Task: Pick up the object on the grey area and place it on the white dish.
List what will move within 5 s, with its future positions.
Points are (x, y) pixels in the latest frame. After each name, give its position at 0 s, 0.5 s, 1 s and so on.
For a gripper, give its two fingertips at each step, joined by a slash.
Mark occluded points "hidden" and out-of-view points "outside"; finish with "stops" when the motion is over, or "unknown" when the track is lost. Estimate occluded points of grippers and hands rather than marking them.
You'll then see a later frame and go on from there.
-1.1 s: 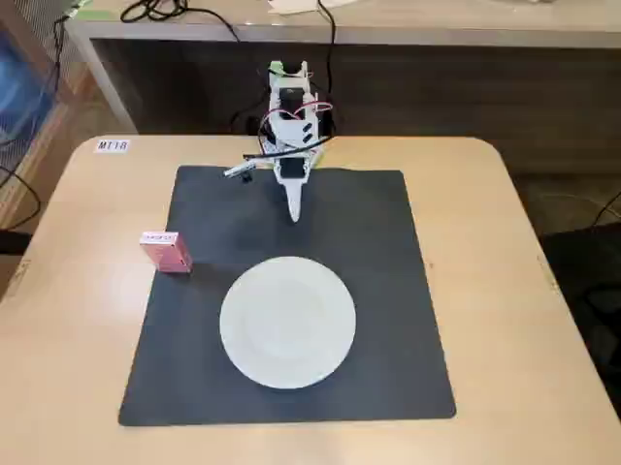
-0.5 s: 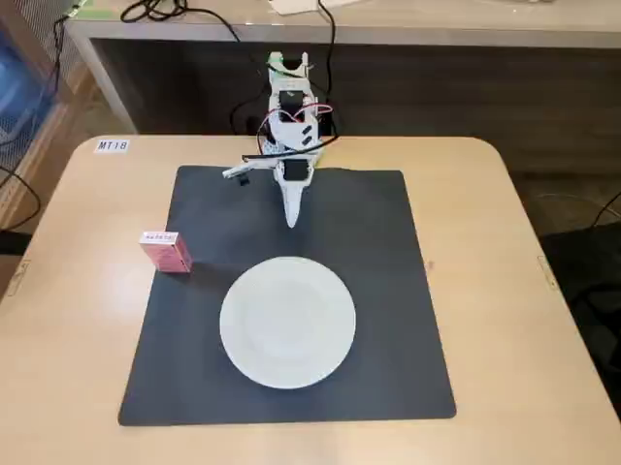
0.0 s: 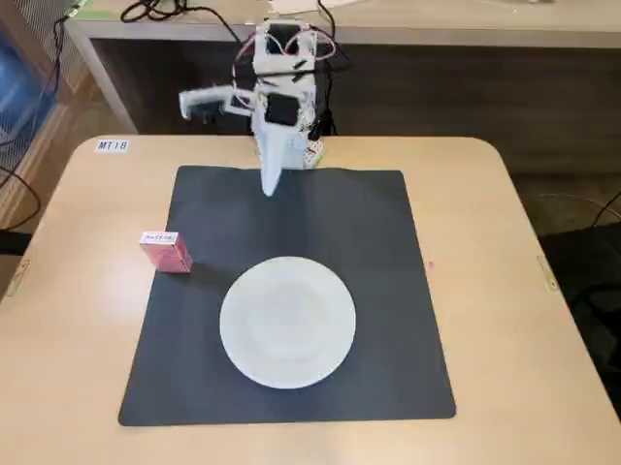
small pink box: (166, 252) (166, 252) (166, 252) (166, 252) (166, 252) (166, 252) (182, 256) (250, 279) (300, 294) (308, 298) (308, 298)
white robot gripper: (268, 195)/(270, 190) (178, 174)/(181, 171) (158, 206)/(172, 192) (156, 233)/(172, 211) (155, 260)/(173, 230) (156, 277)/(174, 246) (181, 266)/(188, 253) (256, 290)/(256, 275) (307, 303)/(301, 290) (316, 307)/(310, 294) (322, 326)/(307, 293)

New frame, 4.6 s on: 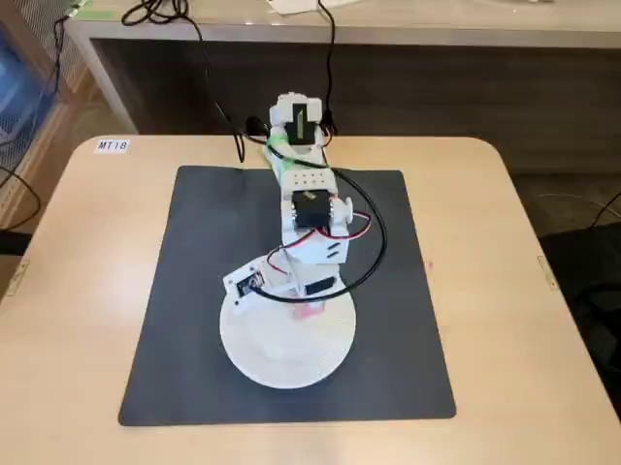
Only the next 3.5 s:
white robot gripper: (315, 307)/(310, 294) (324, 331)/(306, 293) (327, 331)/(304, 282) (320, 291)/(301, 252) (290, 194)/(291, 189) (284, 213)/(284, 208) (285, 220)/(285, 215) (285, 221)/(285, 217)

